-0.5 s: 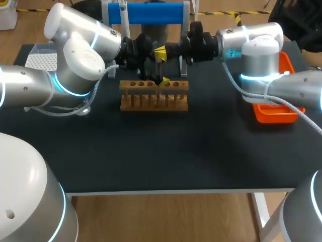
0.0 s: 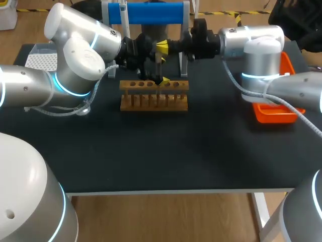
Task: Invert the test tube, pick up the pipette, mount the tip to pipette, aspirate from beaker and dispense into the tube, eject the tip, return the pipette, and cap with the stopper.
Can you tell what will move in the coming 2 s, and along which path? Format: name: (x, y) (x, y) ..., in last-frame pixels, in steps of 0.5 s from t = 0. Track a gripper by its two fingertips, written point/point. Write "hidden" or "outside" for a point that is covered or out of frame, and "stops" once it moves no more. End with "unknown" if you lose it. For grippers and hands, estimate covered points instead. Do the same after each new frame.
robot's right gripper: (154, 47)/(154, 47) (172, 45)/(172, 40) (191, 61)/(191, 42) (197, 67)/(198, 46) (197, 67)/(198, 47)

